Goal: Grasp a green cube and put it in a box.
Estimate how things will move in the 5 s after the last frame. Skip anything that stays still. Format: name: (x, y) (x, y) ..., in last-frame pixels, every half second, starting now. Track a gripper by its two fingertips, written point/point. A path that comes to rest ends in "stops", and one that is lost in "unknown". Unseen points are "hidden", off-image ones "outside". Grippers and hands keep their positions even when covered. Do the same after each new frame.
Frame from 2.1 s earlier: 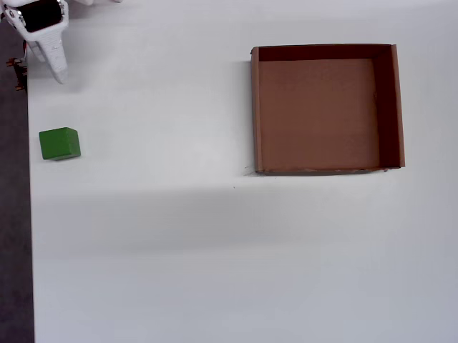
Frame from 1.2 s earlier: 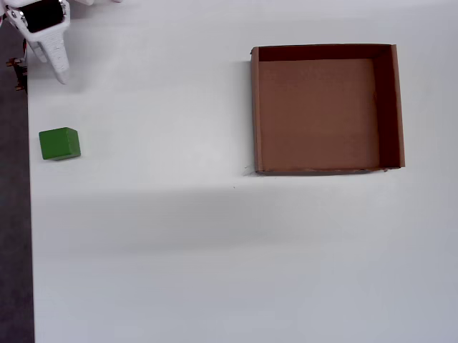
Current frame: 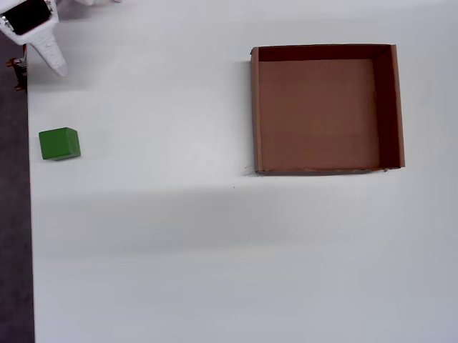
white gripper: (64, 76)/(43, 56) (64, 82)/(40, 66) (65, 89)/(39, 77) (62, 103)/(33, 94) (58, 119)/(26, 113) (56, 128)/(22, 125) (63, 136)/(26, 135) (70, 144)/(30, 145) (78, 144)/(33, 145) (82, 148)/(36, 149) (87, 152)/(40, 152)

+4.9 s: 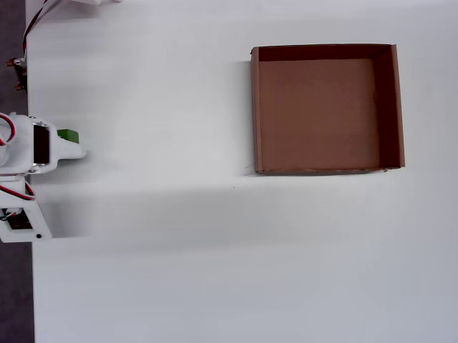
green cube: (59, 144) (63, 144) (65, 144) (81, 131) (97, 117) (129, 100) (160, 84) (198, 51) hidden (249, 83) (280, 69)
white gripper: (86, 153)/(39, 153) (90, 146)/(46, 146) (87, 144)/(49, 144) (103, 129)/(64, 131) (119, 114)/(79, 118) (150, 96)/(112, 103) (180, 78)/(144, 87) (217, 44)/(182, 57) (235, 58)/(202, 72) (266, 74)/(234, 89) (296, 59)/(266, 78)

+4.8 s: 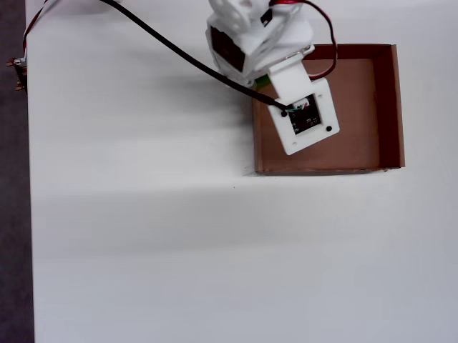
green cube: (270, 71) (296, 66) hidden hidden hidden hidden hidden hidden (291, 75) stops
white gripper: (286, 61)/(255, 79) (311, 56)/(281, 75) (306, 69)/(278, 87) (306, 71)/(278, 89) (306, 67)/(278, 86) (306, 65)/(273, 87) (308, 63)/(273, 87) (256, 66)/(217, 82) (191, 70)/(147, 77) (131, 74)/(94, 69) (91, 78)/(64, 63)

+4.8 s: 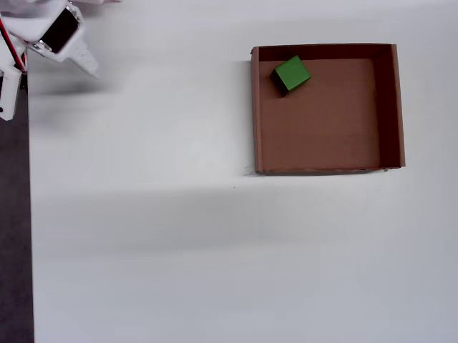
white gripper: (98, 76)/(69, 64) (81, 80)/(56, 62) (68, 82)/(45, 61) stops

